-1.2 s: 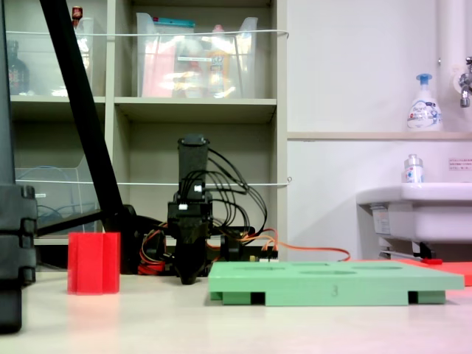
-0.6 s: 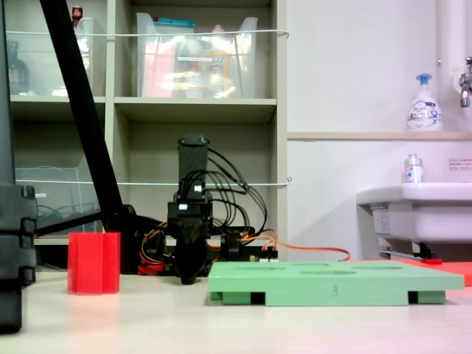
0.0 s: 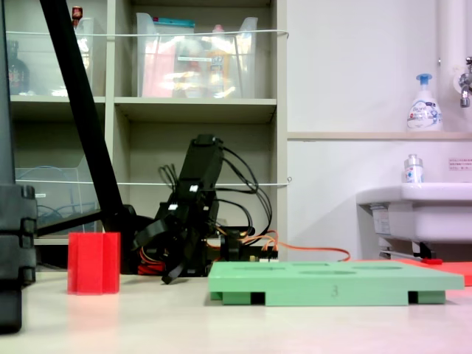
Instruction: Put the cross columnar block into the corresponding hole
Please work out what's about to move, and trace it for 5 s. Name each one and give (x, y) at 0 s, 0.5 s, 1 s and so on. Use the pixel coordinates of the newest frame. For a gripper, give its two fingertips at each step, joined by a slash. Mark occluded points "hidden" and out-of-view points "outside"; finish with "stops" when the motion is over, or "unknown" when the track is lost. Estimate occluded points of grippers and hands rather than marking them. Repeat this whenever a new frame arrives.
red cross-shaped block: (94, 263) (94, 263) (93, 263) (92, 263) (91, 263) (90, 263) (91, 262) (91, 259) (119, 227) (167, 226) (218, 234)
black robot gripper: (133, 250)/(165, 282) (129, 233)/(165, 251) (120, 220)/(162, 229) (90, 225)/(147, 241) (61, 230)/(132, 253) (40, 238)/(120, 264) (53, 250)/(121, 267) (61, 244)/(120, 260) (94, 216)/(150, 227) (141, 214)/(198, 224) (189, 221)/(248, 231)

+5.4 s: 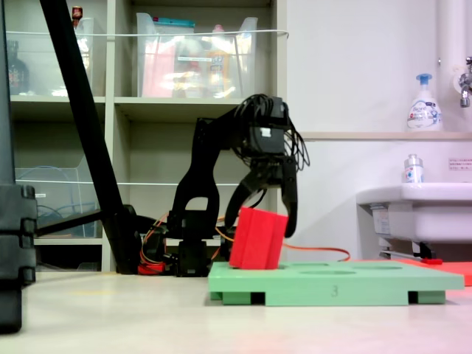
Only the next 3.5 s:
red cross-shaped block: (258, 240) (259, 249) (260, 258) stops
black robot gripper: (228, 226)/(288, 237) (223, 229)/(288, 247) (217, 233)/(288, 256) (210, 164)/(278, 204) (189, 115)/(234, 155) (172, 226)/(189, 242) (183, 279)/(187, 283) (183, 282)/(186, 284)

